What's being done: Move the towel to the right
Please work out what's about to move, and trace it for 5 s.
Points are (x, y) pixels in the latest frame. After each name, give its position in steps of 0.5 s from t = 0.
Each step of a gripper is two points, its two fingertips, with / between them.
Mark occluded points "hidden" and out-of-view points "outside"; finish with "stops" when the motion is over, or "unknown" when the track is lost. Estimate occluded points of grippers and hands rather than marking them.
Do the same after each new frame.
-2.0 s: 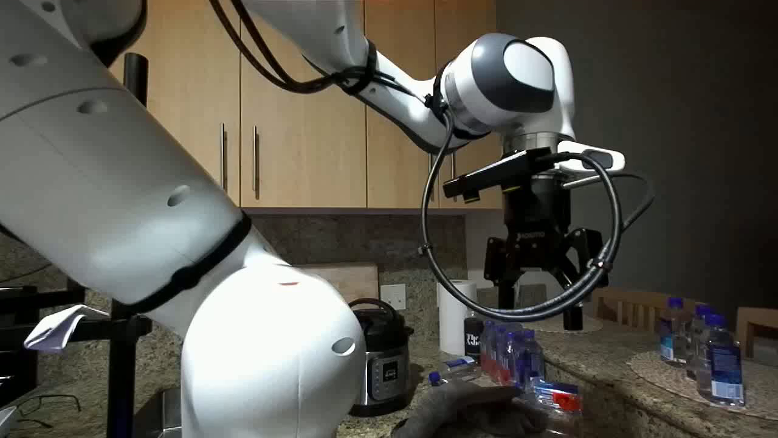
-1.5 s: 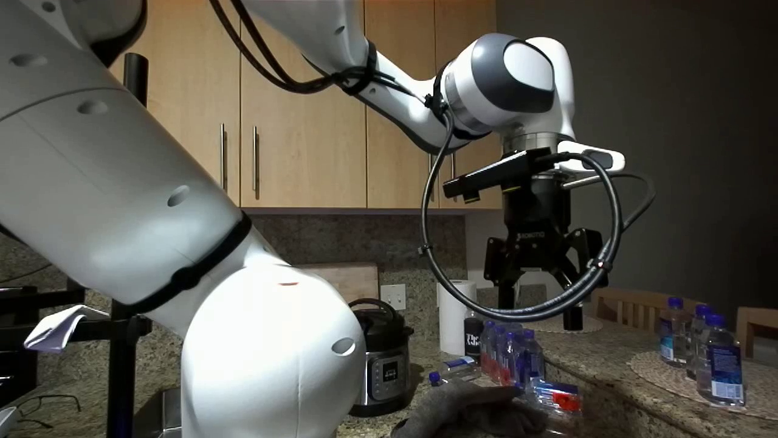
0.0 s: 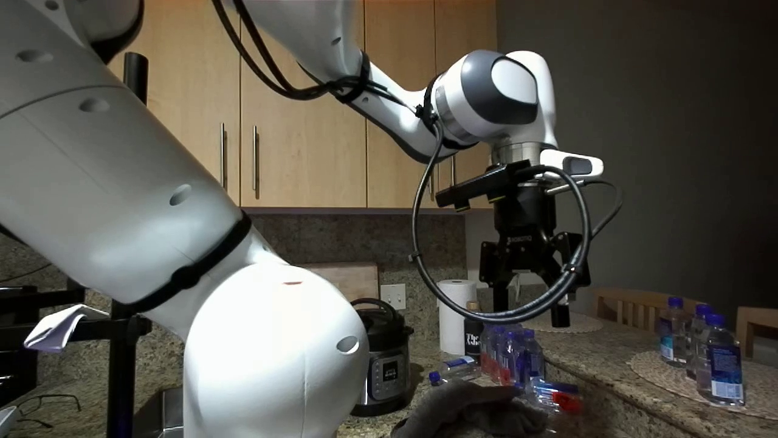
gripper: (559, 327)/(505, 318) (505, 318)/(467, 312) (490, 312)/(460, 307) (492, 313)/(461, 308) (495, 311)/(464, 307) (523, 312)/(492, 308) (526, 334)/(495, 328) (525, 339)/(494, 333) (521, 341)/(491, 334) (515, 368)/(486, 355) (487, 398)/(461, 380)

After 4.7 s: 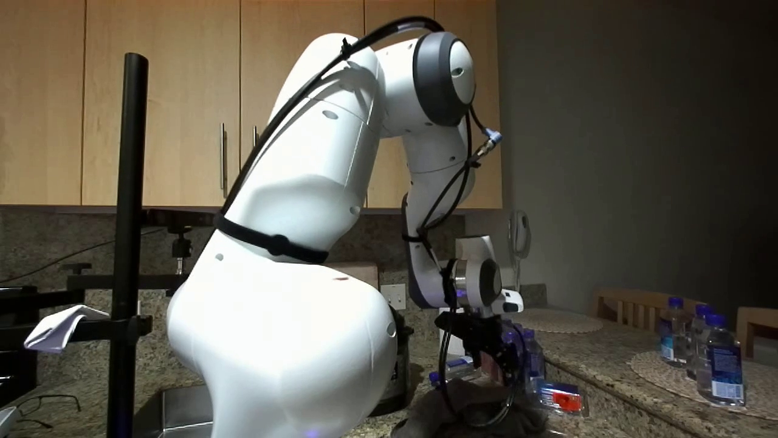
gray towel: (469, 412) (469, 412) (469, 412) (469, 412) (470, 408) (471, 394) (487, 369) (508, 357) (535, 362) (563, 373) (605, 392)
gripper: (507, 382)/(480, 366) (478, 400)/(452, 381) (475, 404)/(450, 384) (470, 406)/(454, 394) (462, 390)/(457, 385) (466, 368)/(461, 364) (479, 336)/(474, 333) (506, 321)/(501, 318) (532, 325)/(525, 322) (564, 330)/(556, 327) (608, 360)/(598, 357)

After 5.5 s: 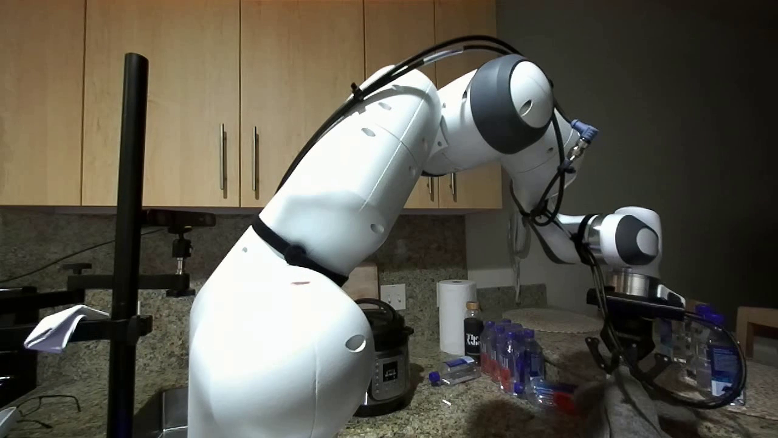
gray towel: (620, 416) (619, 426) (619, 434) hidden hidden hidden hidden hidden hidden hidden hidden
gripper: (628, 401)/(617, 397) (624, 421)/(613, 417) outside outside outside/(586, 436) outside/(603, 437) outside outside outside outside/(562, 427) outside/(564, 429)

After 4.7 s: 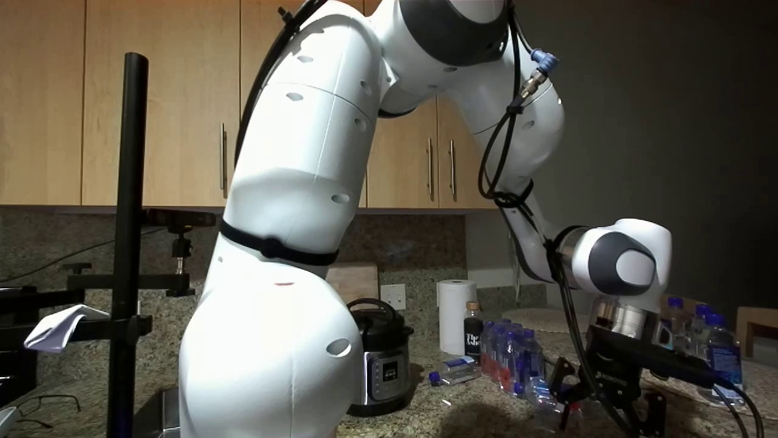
gripper: outside/(564, 429) outside/(563, 429) outside outside outside outside outside (594, 424)/(589, 423) (610, 421)/(606, 421) (635, 432)/(605, 428) outside/(603, 424)

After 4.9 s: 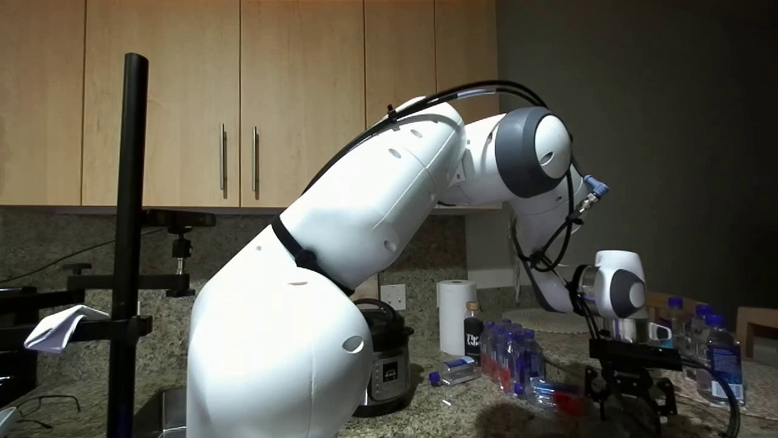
gripper: (656, 433)/(606, 422) outside/(600, 437) outside outside outside/(550, 431) outside/(515, 417) (548, 423)/(511, 412) (554, 417)/(518, 409) (565, 429)/(527, 420) outside outside

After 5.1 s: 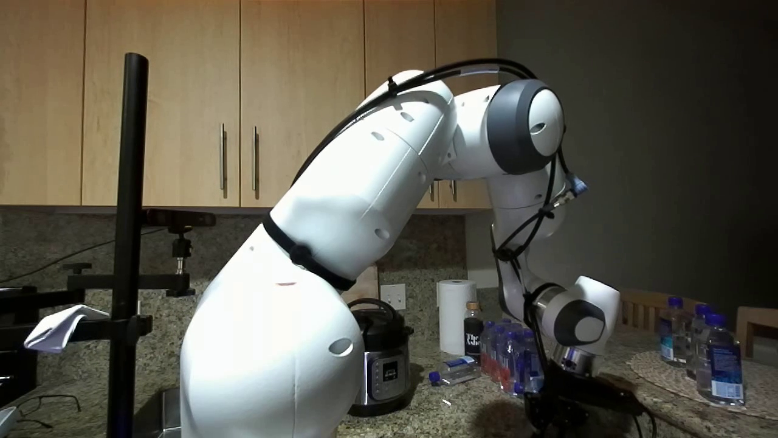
gripper: outside outside (543, 421)/(538, 420) (551, 409)/(546, 408) (564, 423)/(540, 415) (560, 428)/(524, 412) (547, 433)/(527, 423) outside outside outside/(517, 434) outside/(506, 427)

